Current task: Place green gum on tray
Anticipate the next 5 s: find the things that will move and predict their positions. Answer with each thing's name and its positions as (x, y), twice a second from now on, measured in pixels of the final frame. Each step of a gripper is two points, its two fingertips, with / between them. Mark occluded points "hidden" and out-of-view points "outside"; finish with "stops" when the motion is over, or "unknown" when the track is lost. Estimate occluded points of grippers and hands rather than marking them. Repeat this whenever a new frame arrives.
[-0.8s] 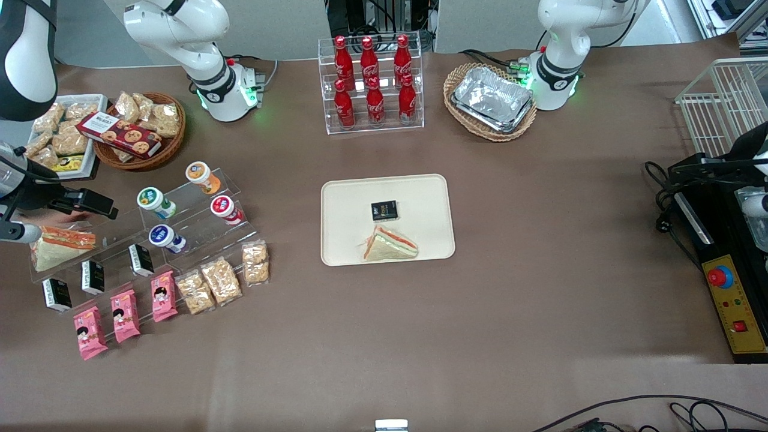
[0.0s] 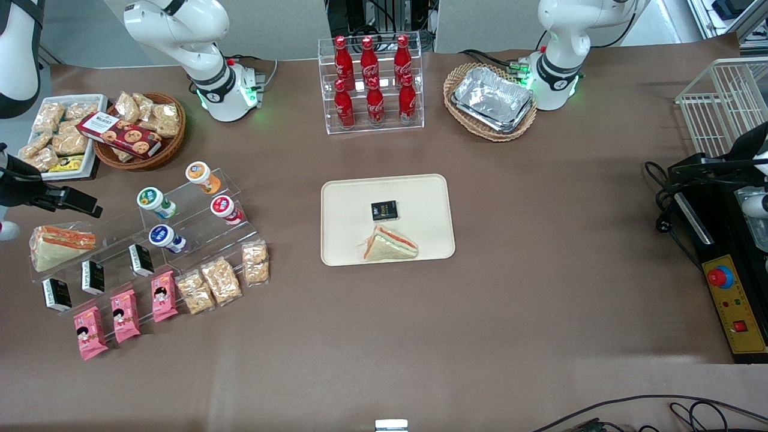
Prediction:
green gum bottle: (156, 202) (156, 202) (156, 202) (156, 202) (156, 202) (156, 202) (156, 202) (156, 202) (156, 202) (144, 199) (123, 194)
gripper: (60, 207)/(100, 213) (68, 174)/(108, 176) (82, 162)/(121, 158) (100, 176)/(137, 172) (115, 197)/(150, 195) (127, 201)/(160, 199) (132, 201)/(164, 199) (137, 199)/(169, 197) (144, 200)/(168, 198) (146, 200)/(166, 198) (112, 189)/(135, 187)

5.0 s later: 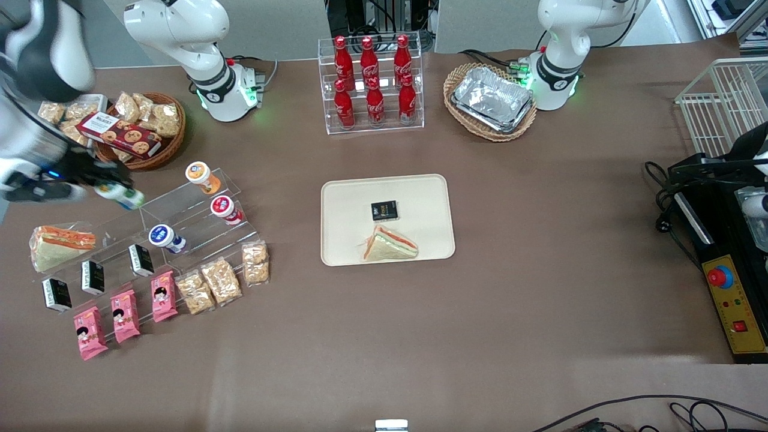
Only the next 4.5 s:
green gum bottle: (121, 193) (194, 179) (267, 164) (314, 184) (341, 201) stops
gripper: (107, 186)/(130, 184) (108, 148)/(137, 147) (251, 148)/(277, 148) (318, 179)/(339, 179) (332, 196)/(351, 196) (336, 199)/(355, 199) (330, 201)/(360, 202) (286, 211)/(322, 214) (144, 221)/(189, 223) (29, 206)/(76, 209)

